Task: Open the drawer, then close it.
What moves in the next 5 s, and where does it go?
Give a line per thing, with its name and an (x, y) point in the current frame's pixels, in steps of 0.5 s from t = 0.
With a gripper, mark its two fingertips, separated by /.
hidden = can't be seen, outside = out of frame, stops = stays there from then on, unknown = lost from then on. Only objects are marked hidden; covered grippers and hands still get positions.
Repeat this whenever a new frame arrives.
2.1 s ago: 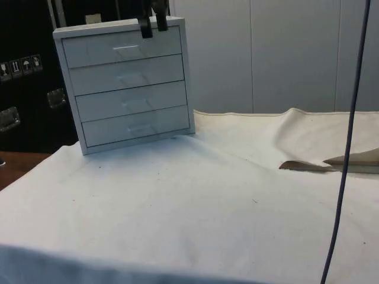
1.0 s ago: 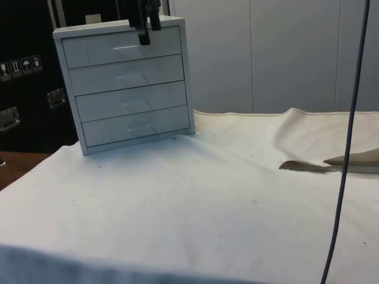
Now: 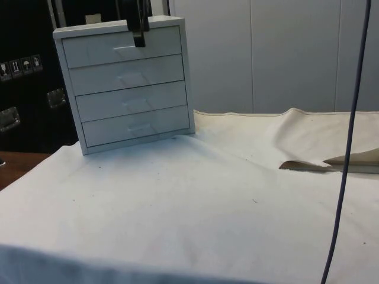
black robot gripper: (140, 46)/(146, 31) (136, 51)/(138, 34) (133, 56)/(132, 38) (132, 59)/(129, 41) (132, 59)/(127, 40) (132, 59)/(126, 39) (132, 60)/(124, 39) (134, 63)/(125, 42) (135, 65)/(128, 46) (132, 59)/(129, 51) (130, 57)/(129, 50)

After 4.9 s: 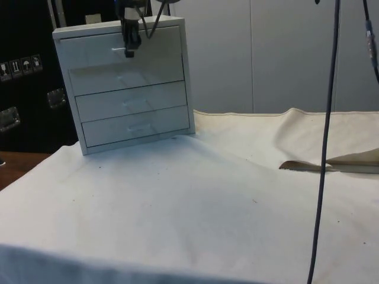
light gray drawer: (121, 48) (123, 49) (124, 50) (126, 52) (128, 53) (130, 55) (130, 60) (130, 66) stops
black robot gripper: (130, 56)/(129, 50) (132, 58)/(130, 51) (134, 60)/(133, 53) (137, 64)/(136, 56) (140, 67)/(139, 58) (143, 69)/(141, 60) (145, 72)/(142, 61) (146, 78)/(140, 58) (146, 88)/(137, 62) (144, 107)/(135, 81) (143, 109)/(136, 89)

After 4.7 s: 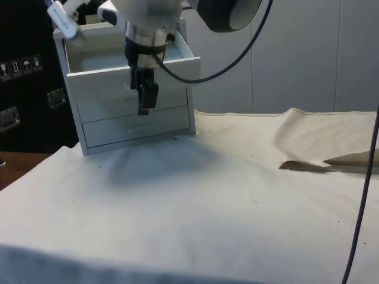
light gray drawer: (130, 66) (130, 66) (130, 66) (130, 66) (129, 65) (127, 57) (127, 51) (126, 49) (125, 48) stops
black robot gripper: (143, 114)/(134, 89) (142, 106)/(137, 88) (142, 98)/(140, 88) (140, 88)/(139, 80) (138, 76)/(137, 69) (132, 61)/(132, 56) (128, 50)/(128, 45) (128, 47)/(127, 42) (127, 45)/(126, 41) (126, 44)/(125, 40) (124, 44)/(124, 39)

